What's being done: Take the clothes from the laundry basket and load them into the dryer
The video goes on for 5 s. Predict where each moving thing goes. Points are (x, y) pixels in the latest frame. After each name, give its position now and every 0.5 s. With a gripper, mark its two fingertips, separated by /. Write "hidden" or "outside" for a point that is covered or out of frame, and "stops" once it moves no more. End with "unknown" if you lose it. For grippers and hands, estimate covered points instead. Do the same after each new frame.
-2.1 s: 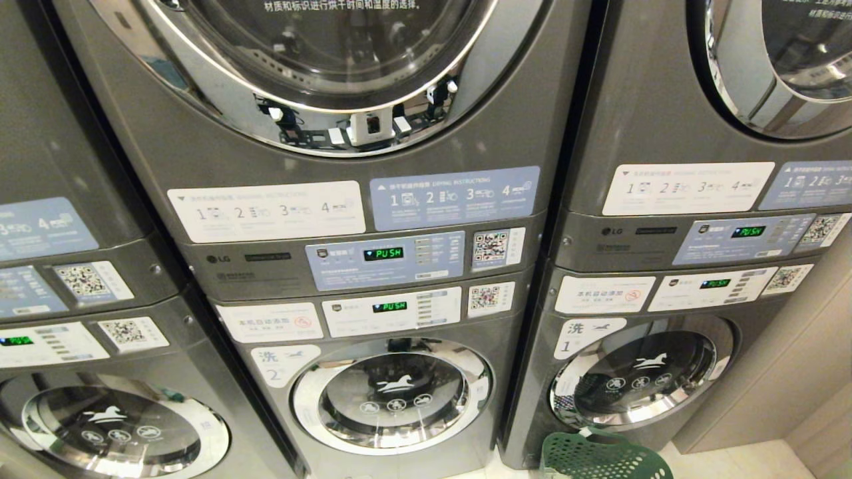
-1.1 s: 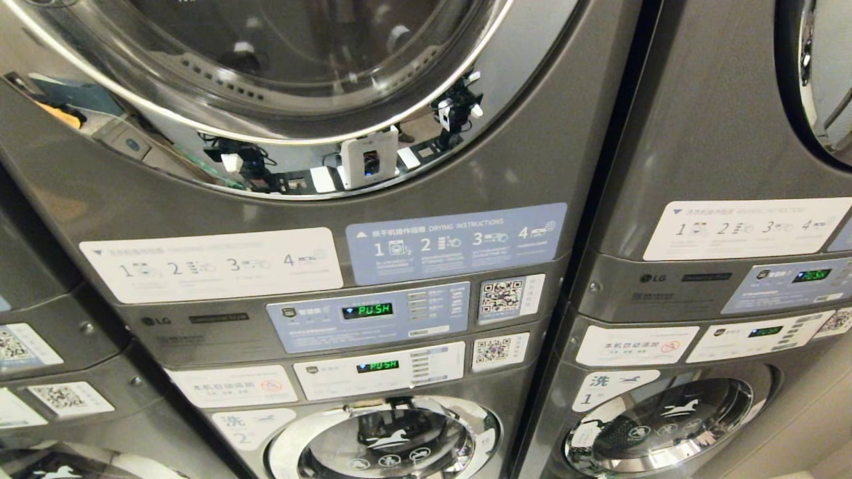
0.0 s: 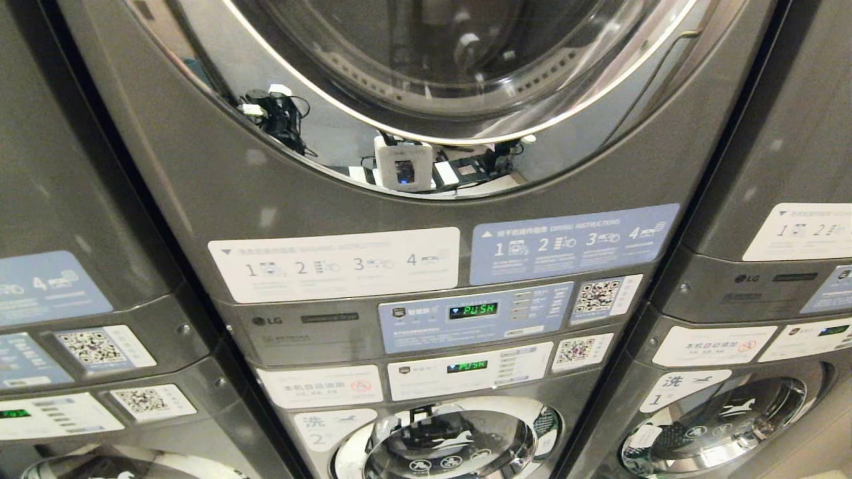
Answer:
round chrome dryer door: (419, 60) (528, 60) (636, 60) (706, 60) (726, 60) (726, 60) (726, 60) (726, 60) (726, 60) (726, 60) (757, 72)

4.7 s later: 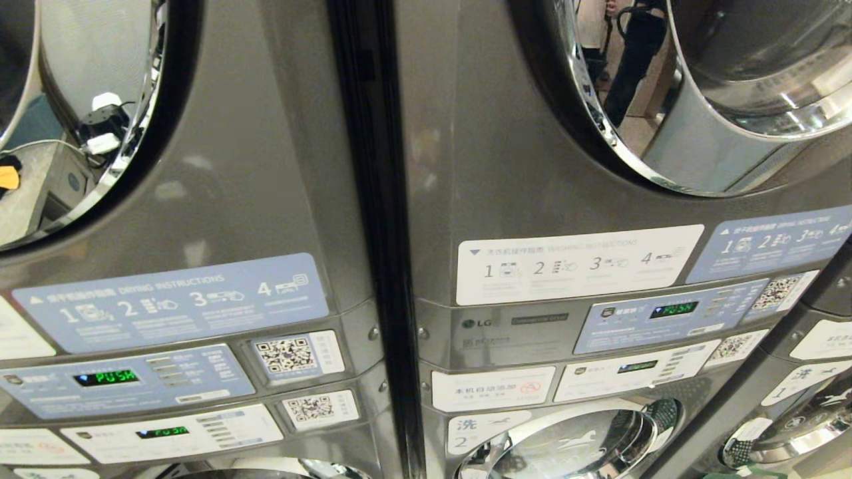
round chrome dryer door: (726, 60) (784, 82) (842, 218) hidden hidden hidden hidden hidden hidden hidden hidden

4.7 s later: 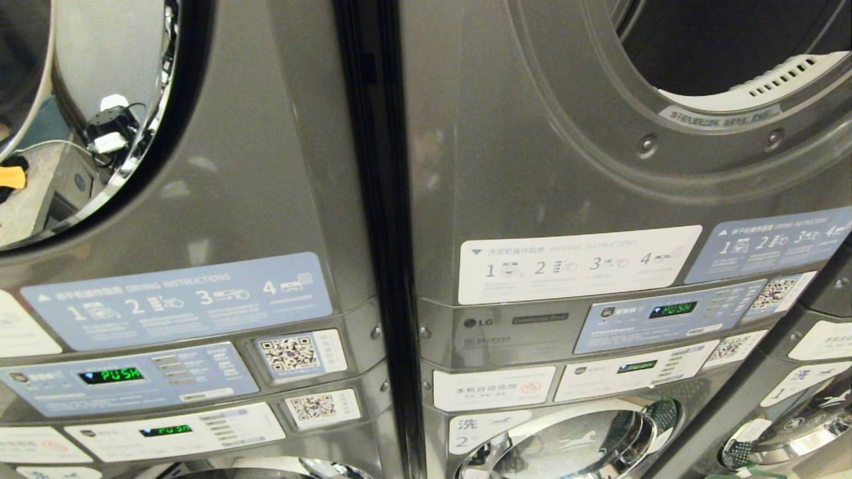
round chrome dryer door: hidden hidden hidden hidden hidden hidden (845, 126) (831, 93) (819, 77) (789, 71) (719, 64)

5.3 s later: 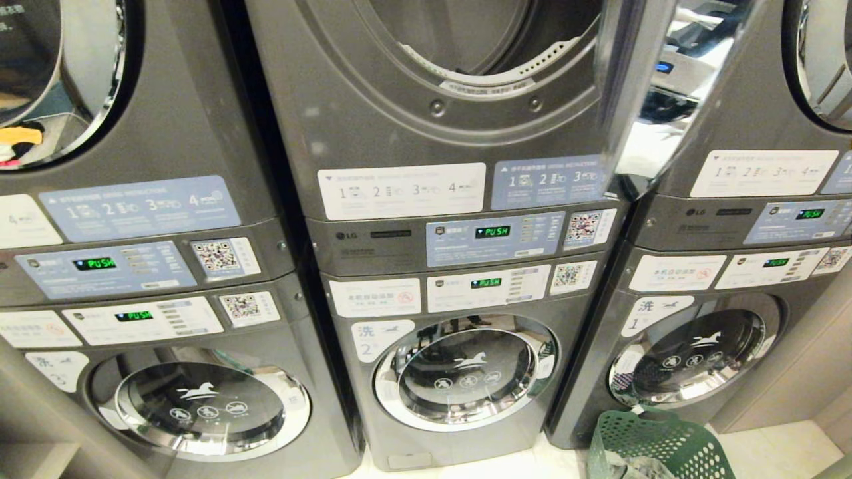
round chrome dryer door: (672, 60) (520, 60) (364, 54) (259, 53) (240, 53) (240, 53) (240, 53) (242, 55) (263, 59) (343, 72) (608, 73)

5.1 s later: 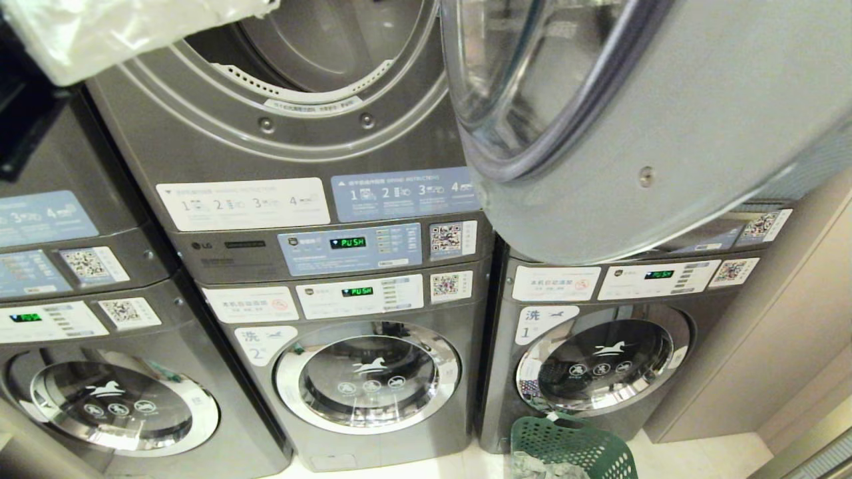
round chrome dryer door: (646, 73) (662, 69) (672, 64) (672, 58) stops
robot's left gripper: outside (320, 15)/(322, 17) (278, 28)/(281, 29) (140, 249)/(141, 253) outside outside outside (128, 446)/(130, 448) outside outside outside

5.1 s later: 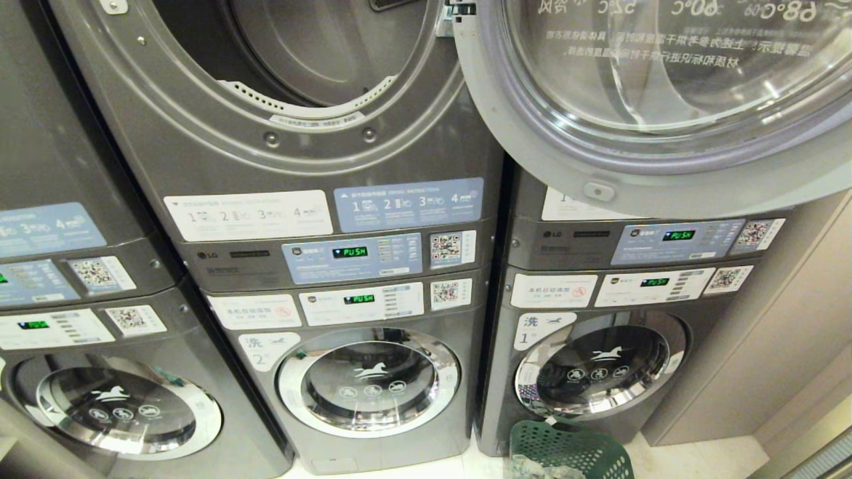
robot's right gripper: outside outside outside outside outside (843, 197)/outside outside outside outside stops

